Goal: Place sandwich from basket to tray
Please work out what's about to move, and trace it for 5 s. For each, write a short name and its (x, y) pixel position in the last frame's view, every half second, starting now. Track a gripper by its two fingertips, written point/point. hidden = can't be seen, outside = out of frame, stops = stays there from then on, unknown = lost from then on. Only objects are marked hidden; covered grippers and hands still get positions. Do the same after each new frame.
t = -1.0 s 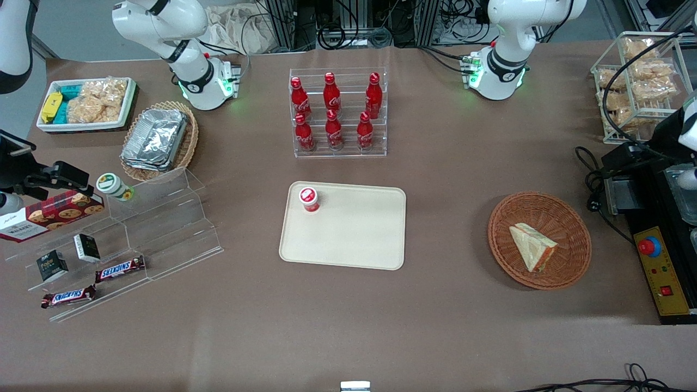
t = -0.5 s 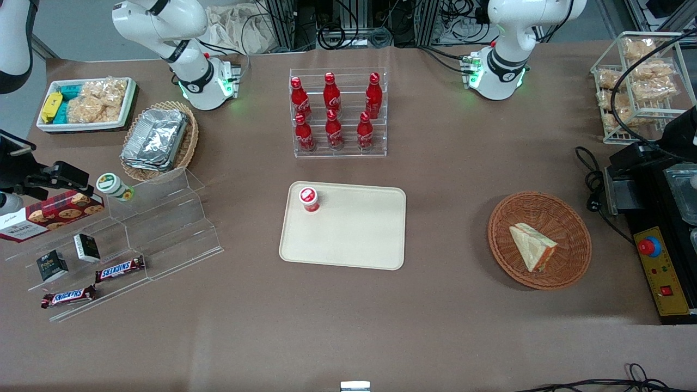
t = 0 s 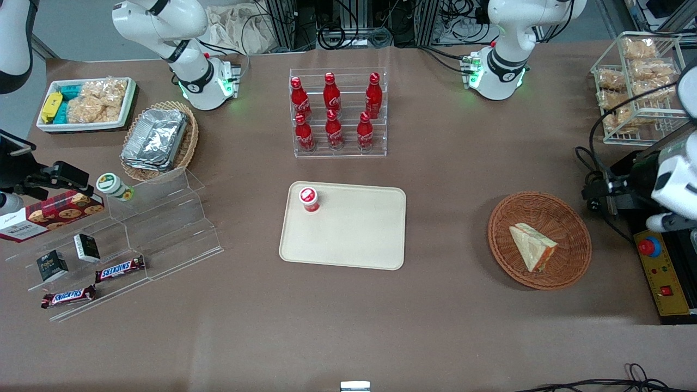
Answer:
triangular sandwich: (533, 245) (533, 245) (533, 245) (533, 245) (540, 247) (508, 204) (475, 161) hidden hidden hidden hidden
gripper: (585, 203)/(623, 197) (554, 237)/(586, 230) (537, 250)/(565, 243) (534, 257)/(550, 250) (553, 254)/(559, 252) (570, 199)/(578, 197) (482, 165)/(490, 162) (407, 196)/(413, 193) (387, 222)/(392, 220) (386, 229)/(393, 227) (378, 240)/(404, 225)

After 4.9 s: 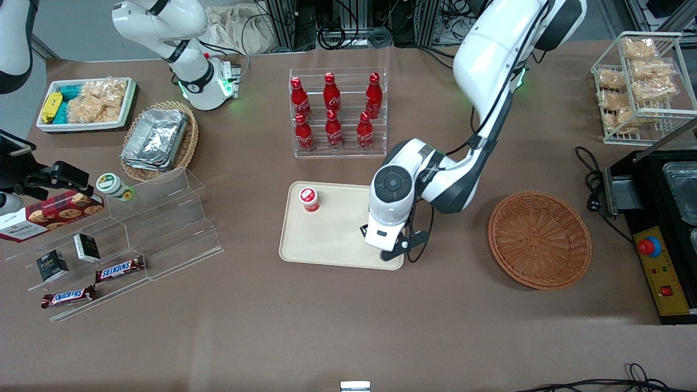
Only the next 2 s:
gripper: (377, 239)/(399, 227) (436, 234)/(464, 210) (517, 232)/(546, 206) (582, 218)/(619, 199) (624, 190)/(667, 180)

